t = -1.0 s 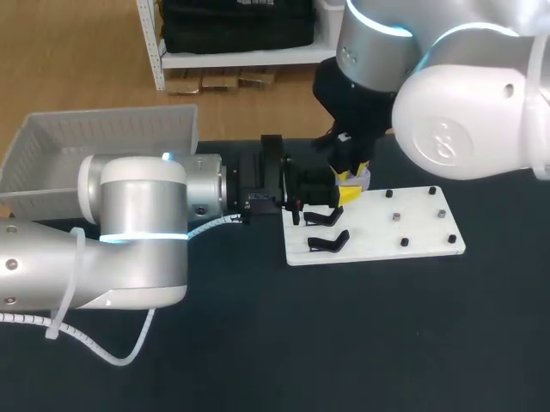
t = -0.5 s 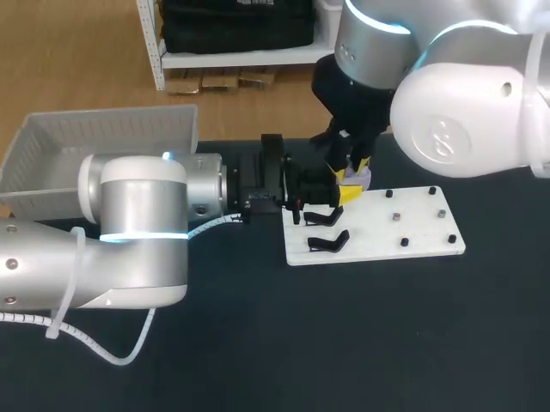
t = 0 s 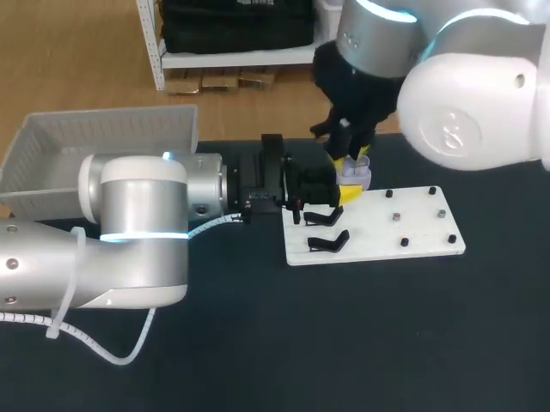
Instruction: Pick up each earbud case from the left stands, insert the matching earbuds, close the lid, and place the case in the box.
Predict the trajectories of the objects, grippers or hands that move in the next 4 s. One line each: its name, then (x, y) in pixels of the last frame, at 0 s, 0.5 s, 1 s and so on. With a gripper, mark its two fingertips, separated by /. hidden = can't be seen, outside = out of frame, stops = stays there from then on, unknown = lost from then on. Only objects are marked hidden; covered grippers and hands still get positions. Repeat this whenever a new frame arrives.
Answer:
lavender earbud case: (353, 177) (353, 177) (353, 177) (340, 164) (318, 142) (189, 106) (136, 130) (146, 157) (152, 173)
robot's left gripper: (357, 179)/(359, 189) (357, 179)/(359, 189) (357, 179)/(359, 189) (357, 179)/(359, 189) (323, 141)/(325, 152) (195, 104)/(199, 114) (140, 130)/(143, 138) (141, 141)/(149, 159) (156, 134)/(168, 166)
robot's right gripper: (340, 165)/(353, 159) (348, 138)/(364, 134) (352, 157)/(367, 154) (356, 158)/(373, 155) (375, 154)/(421, 160) (387, 196)/(441, 209) (396, 214)/(452, 232) (395, 215)/(451, 234) (437, 210)/(488, 237)

